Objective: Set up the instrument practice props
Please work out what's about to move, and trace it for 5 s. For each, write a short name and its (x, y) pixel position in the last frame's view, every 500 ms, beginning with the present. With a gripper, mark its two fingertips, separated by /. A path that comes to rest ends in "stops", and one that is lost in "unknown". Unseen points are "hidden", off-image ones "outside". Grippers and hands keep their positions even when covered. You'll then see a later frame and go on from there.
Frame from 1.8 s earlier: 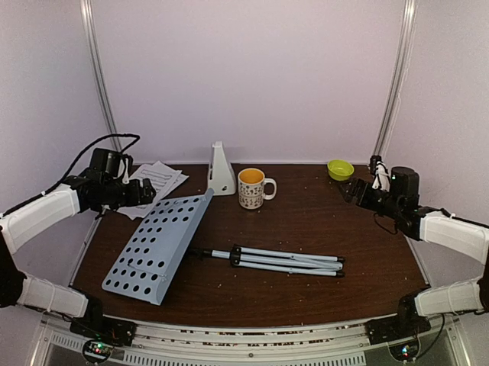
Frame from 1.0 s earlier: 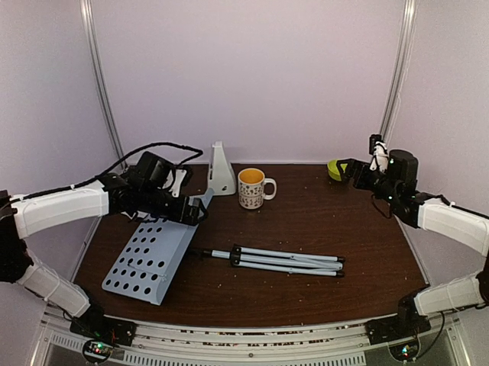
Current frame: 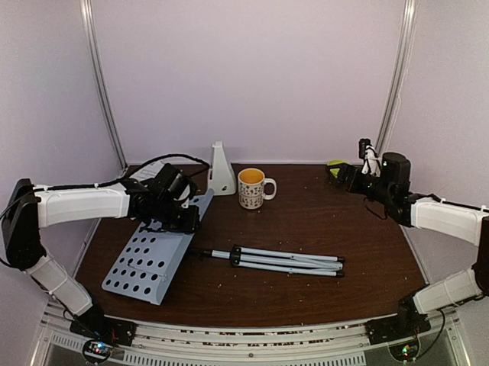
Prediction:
light blue music stand: (202, 250) (202, 244) (186, 214) (192, 160) (212, 141) (235, 133) (248, 131) (252, 134) (258, 137) (290, 125) (323, 114)
robot's left gripper: (197, 227)/(201, 228) (195, 225)/(195, 225) (189, 191)/(189, 191) (186, 154)/(186, 155) (207, 147)/(207, 147) (216, 153)/(216, 153) (223, 155)/(223, 156) (225, 156)/(225, 157) (229, 135)/(228, 155) (175, 64)/(198, 116) (160, 120)/(189, 152)
robot's right gripper: (326, 169)/(346, 173) (325, 171)/(343, 176) (329, 163)/(346, 168) (326, 157)/(337, 162) (303, 144)/(303, 149) (273, 139)/(268, 142) (241, 160)/(239, 161) (232, 164)/(231, 163) (230, 168)/(230, 166) (246, 156)/(247, 155) (282, 121)/(283, 119)

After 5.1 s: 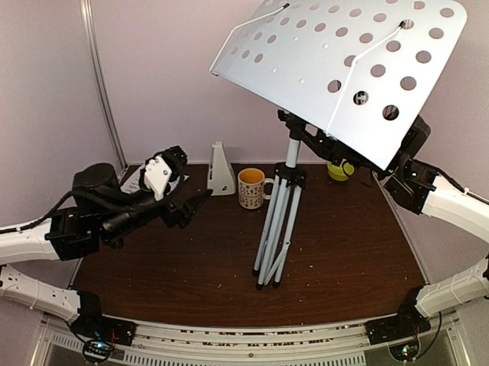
light blue music stand: (332, 111) (348, 107) (349, 108) (347, 110) (343, 111) (340, 110) (336, 120) (332, 123) (305, 118) (301, 121) (306, 122)
robot's left gripper: (186, 161)/(211, 190) (235, 193)/(251, 217) (257, 191)/(272, 211) (250, 190)/(265, 210) (268, 196)/(281, 212) (275, 203)/(280, 209) (262, 211)/(264, 216) (255, 199)/(256, 203) (253, 194)/(258, 205) (247, 186)/(258, 208) (251, 188)/(261, 208)
robot's right gripper: (289, 119)/(289, 116) (314, 113)/(311, 109) (313, 111)/(310, 108) (305, 119)/(303, 115) (301, 119)/(300, 115) (296, 115)/(294, 112) (294, 115)/(292, 113) (283, 116)/(283, 112) (264, 125)/(264, 121) (266, 130)/(265, 125) (276, 130)/(275, 125)

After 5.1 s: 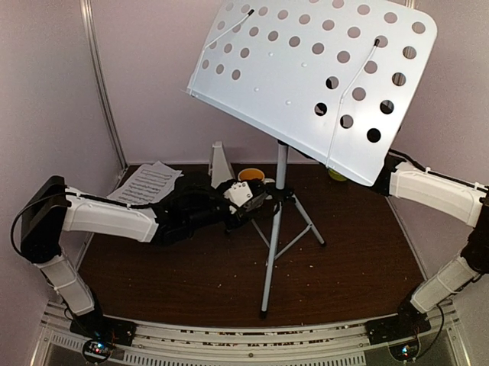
light blue music stand: (307, 122) (309, 122) (309, 122) (309, 122) (308, 122) (307, 121) (301, 120) (287, 116) (278, 113) stops
robot's left gripper: (252, 187)/(262, 208) (258, 190)/(266, 208) (259, 192)/(266, 209) (258, 192)/(264, 207) (258, 195)/(262, 206) (258, 197)/(262, 205) (258, 198)/(261, 204) (251, 195)/(254, 199) (244, 191)/(246, 196) stops
robot's right gripper: (277, 130)/(276, 125) (282, 130)/(278, 120) (288, 145)/(284, 126) (304, 192)/(305, 177) (311, 213)/(322, 207) (317, 226)/(329, 224) (316, 239)/(327, 238) (305, 225)/(315, 223) (295, 197)/(305, 197) (299, 198)/(309, 197) (299, 221)/(305, 222)

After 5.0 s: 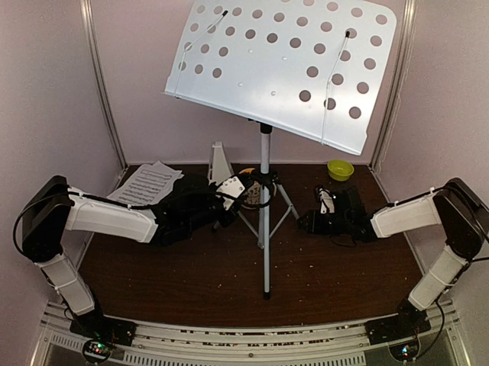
light blue music stand: (278, 113) (277, 110) (275, 104) (273, 100) stops
robot's left gripper: (242, 191)/(245, 196) (238, 189)/(246, 198) (236, 187)/(249, 203) (240, 191)/(250, 206) (238, 192)/(248, 206) (171, 185)/(185, 191) (138, 201)/(152, 199) (139, 207)/(153, 205) (133, 197)/(147, 196) (127, 190)/(139, 194) (134, 199)/(145, 204)
robot's right gripper: (298, 222)/(304, 223) (288, 217)/(294, 219) (287, 208)/(292, 210) (282, 198)/(288, 200) (282, 193)/(288, 195) (293, 182)/(302, 184) (301, 187)/(309, 189) (305, 180)/(313, 183) stops

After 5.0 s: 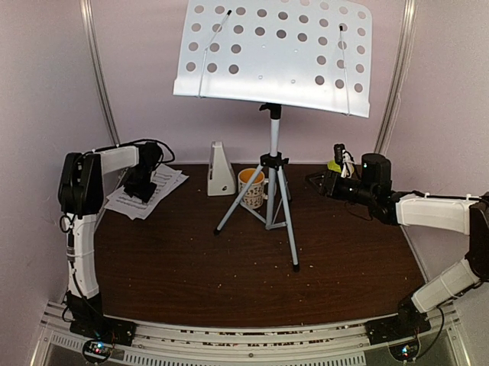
sheet music page: (144, 190) (144, 190) (144, 190) (144, 190) (146, 191) (152, 199) (155, 204) (155, 204) (163, 216) (166, 220) (166, 220)
robot's left gripper: (133, 197)/(144, 203) (148, 214)/(161, 216) (146, 209)/(158, 208) (144, 215)/(154, 209) (149, 214)/(157, 207) (168, 227)/(177, 221) (151, 201)/(160, 195) (152, 219)/(160, 214) (184, 241)/(193, 236) (139, 205)/(152, 195) (133, 182)/(146, 170)
robot's right gripper: (307, 178)/(315, 181) (307, 179)/(315, 182) (308, 177)/(316, 180) (308, 177)/(316, 180) (309, 176)/(317, 179) (309, 177)/(317, 180) (309, 176)/(317, 179) (312, 171)/(319, 175) (312, 170)/(320, 174) (307, 179)/(315, 180) (301, 188)/(310, 187)

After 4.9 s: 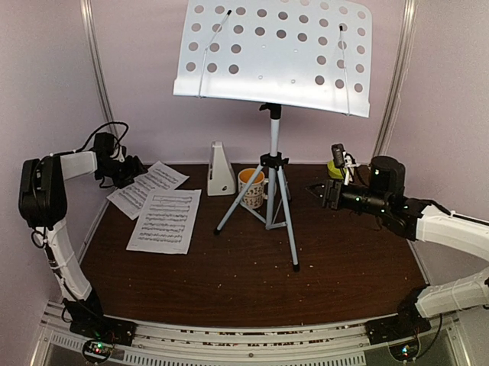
sheet music page: (166, 220) (166, 220) (168, 222) (171, 225) (176, 230) (182, 235) (181, 229) (171, 212) (176, 213) (194, 231) (210, 241)
sheet music page: (147, 189) (147, 189) (147, 189) (147, 189) (151, 193) (158, 197) stops
robot's left gripper: (134, 181)/(147, 172) (138, 188)/(149, 176) (150, 196)/(157, 185) (157, 199)/(162, 190) (160, 201)/(165, 195) (176, 208)/(177, 205) (176, 195)/(176, 195) (171, 169)/(171, 169) (183, 186)/(183, 186) (206, 198)/(206, 198) (224, 211)/(224, 211)
robot's right gripper: (301, 187)/(309, 187) (302, 187)/(310, 187) (302, 187)/(310, 187) (301, 188)/(310, 188) (301, 188)/(310, 188) (301, 189)/(310, 188) (301, 188)/(310, 188) (303, 183)/(311, 179) (290, 201)/(298, 182) (265, 234)/(271, 201) (252, 233)/(258, 214)

